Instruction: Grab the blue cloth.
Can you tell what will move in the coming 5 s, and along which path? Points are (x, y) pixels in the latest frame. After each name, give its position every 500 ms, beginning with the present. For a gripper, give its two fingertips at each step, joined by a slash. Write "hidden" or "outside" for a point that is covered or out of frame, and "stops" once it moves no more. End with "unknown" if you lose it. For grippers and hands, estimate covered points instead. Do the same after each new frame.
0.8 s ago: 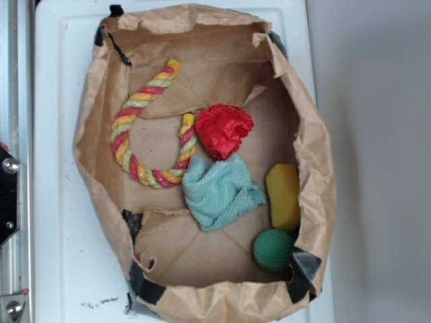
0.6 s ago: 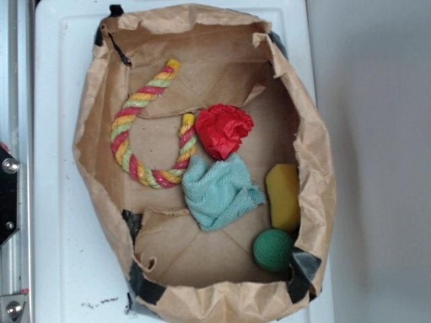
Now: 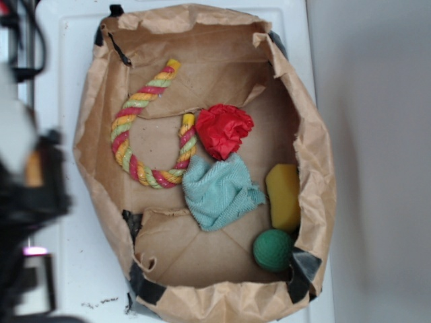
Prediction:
green dimpled ball: (273, 250) (273, 250) (273, 250) (273, 250) (273, 250) (273, 250) (270, 249) (262, 247) (257, 243) stops
black robot gripper: outside (163, 131)/(163, 233) (186, 131)/(186, 223) (197, 148)/(194, 234) (204, 167)/(196, 247) (209, 168)/(201, 246) (213, 172)/(204, 241) (223, 181)/(214, 228) (222, 192)/(215, 218) (218, 194)/(214, 212) (205, 168)/(203, 186)

